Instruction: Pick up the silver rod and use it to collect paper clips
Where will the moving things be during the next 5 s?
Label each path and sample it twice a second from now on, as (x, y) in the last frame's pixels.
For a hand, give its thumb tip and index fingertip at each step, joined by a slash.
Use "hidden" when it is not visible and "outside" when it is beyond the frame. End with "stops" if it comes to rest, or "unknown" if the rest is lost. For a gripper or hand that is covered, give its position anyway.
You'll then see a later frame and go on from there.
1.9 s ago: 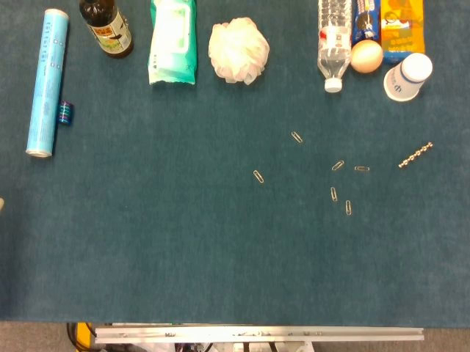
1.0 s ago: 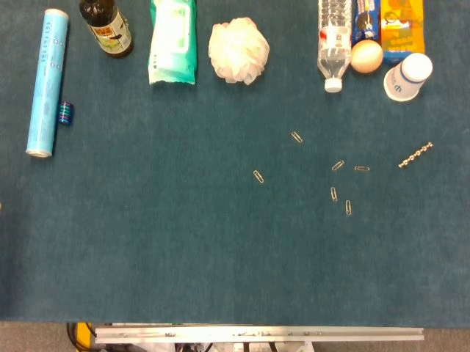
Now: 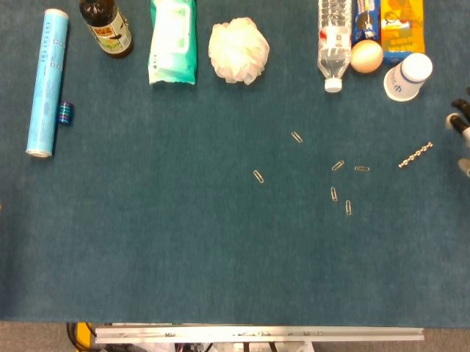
right robot hand: (462, 162)/(449, 121) (441, 166)/(426, 135) (430, 169)/(414, 140) (423, 173)/(405, 143) (417, 176)/(397, 147) (410, 171)/(394, 147) (410, 169)/(395, 147) (408, 168)/(392, 148) (406, 167)/(390, 149) stops

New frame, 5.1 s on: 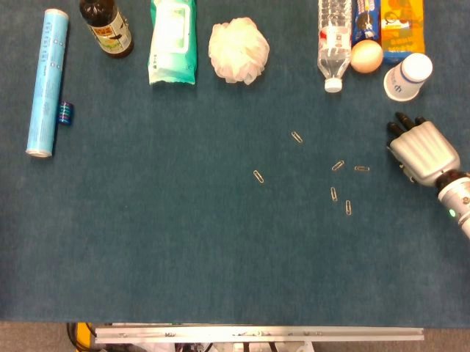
silver beaded rod: (408, 156) (403, 156) (401, 158) (395, 162) (382, 170) (365, 171) (352, 173) (346, 187) (346, 195) (350, 198) (355, 204)
metal paper clip: (362, 169) (362, 169) (362, 169) (362, 168) (360, 167) (349, 165) (337, 168) (330, 183) (326, 189) (330, 192) (335, 200)
metal paper clip: (338, 166) (338, 166) (338, 166) (338, 166) (338, 166) (338, 166) (337, 169) (330, 184) (326, 190) (330, 193) (335, 200)
metal paper clip: (333, 194) (333, 194) (333, 194) (333, 194) (333, 194) (333, 194) (333, 194) (333, 194) (333, 194) (334, 196) (339, 202)
right robot hand: (405, 165)/(393, 151) (405, 163)/(394, 148) (403, 164)/(392, 149) (396, 170)/(384, 152) (385, 178)/(372, 159) (369, 179)/(356, 161) (358, 181)/(343, 162) (351, 192)/(336, 175) (353, 203)/(338, 186) (357, 205)/(341, 188) (362, 212)/(346, 194)

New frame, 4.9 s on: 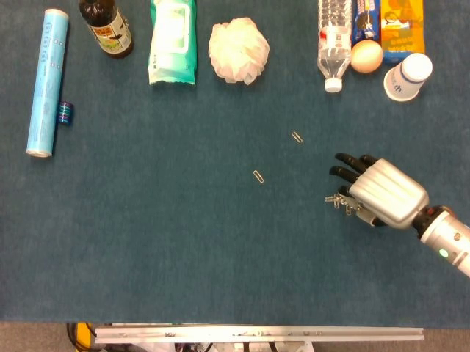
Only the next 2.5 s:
silver beaded rod: (352, 203) (366, 209) (366, 207) (372, 199) (389, 173) (395, 164)
metal paper clip: (332, 199) (347, 204) (346, 202) (351, 193) (370, 165) (380, 156)
metal paper clip: (332, 199) (347, 205) (346, 203) (351, 193) (370, 165) (380, 157)
metal paper clip: (336, 201) (352, 208) (351, 206) (356, 199) (374, 171) (382, 164)
metal paper clip: (348, 208) (348, 208) (350, 207) (355, 199) (373, 171) (382, 164)
right robot hand: (359, 211)/(343, 193) (375, 217)/(358, 197) (374, 215)/(359, 195) (379, 208)/(365, 187) (395, 183)/(383, 162) (403, 176)/(387, 148)

